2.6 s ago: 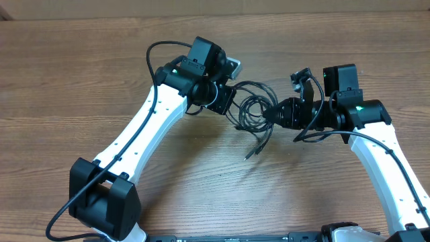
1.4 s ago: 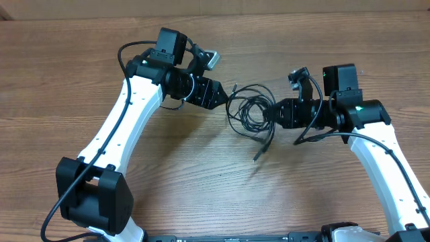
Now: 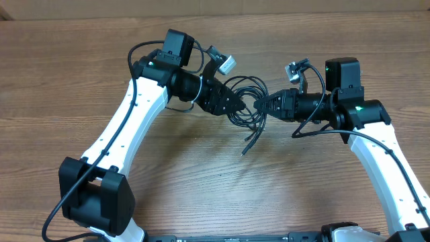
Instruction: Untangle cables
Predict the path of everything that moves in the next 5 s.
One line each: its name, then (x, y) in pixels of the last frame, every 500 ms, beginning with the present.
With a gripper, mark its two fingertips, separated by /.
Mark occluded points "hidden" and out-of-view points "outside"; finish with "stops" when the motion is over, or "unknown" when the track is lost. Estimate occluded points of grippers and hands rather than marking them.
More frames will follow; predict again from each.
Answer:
black cable bundle: (249, 107) (246, 110) (236, 117) (232, 122) (234, 122) (231, 112) (223, 95) (217, 84) (214, 84) (220, 109) (216, 126)
robot's left gripper: (235, 99)/(244, 105) (239, 101)/(239, 102) (220, 106)/(221, 106) (222, 117)/(222, 117) (225, 118)/(225, 118) (229, 118)/(229, 118) (215, 96)/(215, 96) (161, 24)/(161, 24) (201, 65)/(201, 65) (207, 85)/(208, 85) (196, 108)/(196, 108)
robot's right gripper: (257, 105)/(257, 105) (254, 107)/(262, 110) (263, 110)/(276, 114) (258, 110)/(266, 113) (251, 116)/(257, 117) (265, 118)/(265, 118) (279, 129)/(290, 133) (277, 121)/(300, 133) (252, 118)/(269, 122) (247, 114)/(259, 115) (252, 120)/(267, 123)

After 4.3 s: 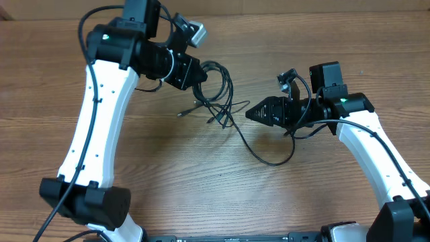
black cable bundle: (222, 101) (218, 121) (215, 129) (219, 136) (239, 134) (238, 129) stops
robot's left gripper: (206, 79)/(206, 79) (202, 99)/(202, 99) (194, 113)/(194, 113) (189, 119)/(189, 119) (225, 127)/(225, 127) (221, 118)/(225, 121) (211, 122)/(219, 128) (194, 117)/(203, 121) (209, 114)/(214, 117) (216, 115)/(218, 117) (224, 116)/(227, 118)
robot's right gripper: (248, 115)/(262, 117) (248, 115)/(261, 117) (262, 125)/(280, 129) (263, 124)/(282, 128) (242, 126)/(254, 122) (237, 126)/(237, 126) stops

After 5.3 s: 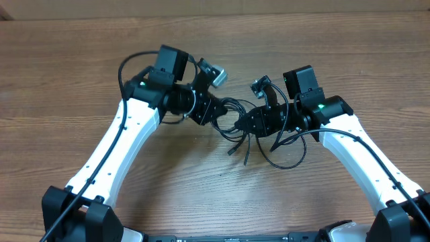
black cable bundle: (238, 126) (237, 126) (238, 126) (238, 127) (239, 127) (235, 121) (233, 117) (238, 115) (239, 114) (242, 114) (251, 119)
robot's left gripper: (223, 107)/(226, 109) (219, 104)/(222, 106) (224, 107)/(227, 110) (226, 115)/(229, 117) (228, 120)/(228, 120) (220, 110)/(220, 110) (222, 108)/(222, 108) (231, 104)/(231, 104) (232, 104)/(232, 104) (238, 102)/(238, 102) (238, 102)/(238, 102)
robot's right gripper: (238, 125)/(238, 125) (238, 125)/(238, 125) (238, 125)/(238, 125) (238, 125)/(238, 125) (240, 128)/(240, 128) (250, 131)/(250, 131) (241, 129)/(244, 129) (233, 115)/(238, 118) (236, 117)/(243, 124) (240, 119)/(245, 123) (248, 126)/(249, 126)

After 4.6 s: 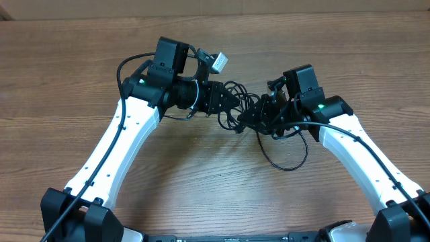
black cable bundle: (243, 114) (253, 120) (249, 117) (244, 110) (243, 112) (241, 110) (236, 111) stops
robot's left gripper: (238, 102)/(238, 102) (237, 103)/(237, 104) (231, 105)/(231, 105) (239, 92)/(239, 92) (240, 91)/(240, 91) (238, 90)/(238, 90) (228, 90)/(228, 90) (229, 83)/(229, 83) (235, 77)/(235, 77) (210, 80)/(211, 80) (198, 78)/(198, 78)
robot's right gripper: (241, 120)/(243, 122) (254, 129)/(255, 130) (291, 127)/(297, 130) (251, 124)/(256, 126) (241, 115)/(250, 118) (231, 112)/(240, 115) (229, 108)/(233, 112) (227, 106)/(231, 111) (229, 114)/(235, 120) (256, 132)/(264, 137) (268, 131)/(276, 135)

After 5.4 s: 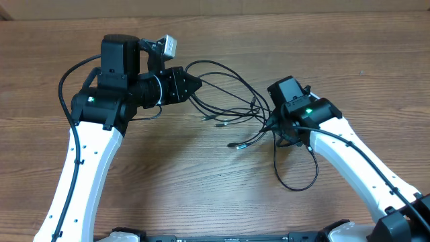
black cable bundle: (236, 110) (229, 112) (228, 120) (228, 124) (225, 120) (222, 120) (220, 122) (219, 121) (218, 120) (222, 117) (229, 114)
robot's left gripper: (198, 82)/(198, 82) (212, 77)/(212, 77) (208, 96)/(208, 96) (215, 107)/(215, 107) (216, 118)/(216, 118) (202, 103)/(202, 103) (212, 106)/(212, 106) (224, 112)/(224, 112) (208, 102)/(208, 102) (179, 95)/(185, 96) (179, 95)/(184, 97)
robot's right gripper: (281, 125)/(289, 130) (251, 123)/(261, 125) (241, 115)/(260, 115) (230, 94)/(249, 89) (246, 44)/(267, 43) (247, 108)/(270, 105) (225, 101)/(247, 90) (220, 78)/(233, 68) (223, 80)/(223, 80) (246, 41)/(246, 41) (247, 33)/(250, 31)

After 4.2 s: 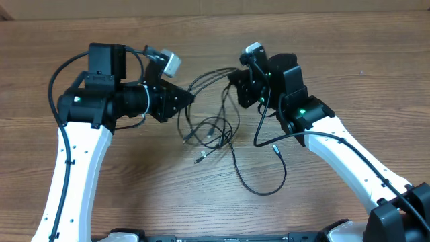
black cable bundle: (217, 119) (225, 116) (232, 113) (238, 113) (231, 118) (203, 99) (196, 93) (207, 96) (218, 99) (220, 103) (209, 108)
robot's left gripper: (190, 97)/(192, 98) (179, 95)/(184, 96) (178, 92)/(188, 95) (190, 74)/(205, 89) (205, 77)/(210, 83) (153, 54)/(153, 54) (140, 64)/(141, 64) (166, 63)/(166, 62) (185, 67)/(185, 67) (145, 66)/(146, 66) (138, 78)/(139, 78)
robot's right gripper: (234, 74)/(234, 74) (256, 17)/(256, 16) (234, 45)/(236, 44) (227, 51)/(228, 51) (216, 65)/(221, 61) (231, 94)/(258, 98) (253, 105)/(285, 111) (227, 116)/(255, 106) (244, 79)/(277, 78) (295, 75)/(327, 92) (270, 87)/(302, 94)

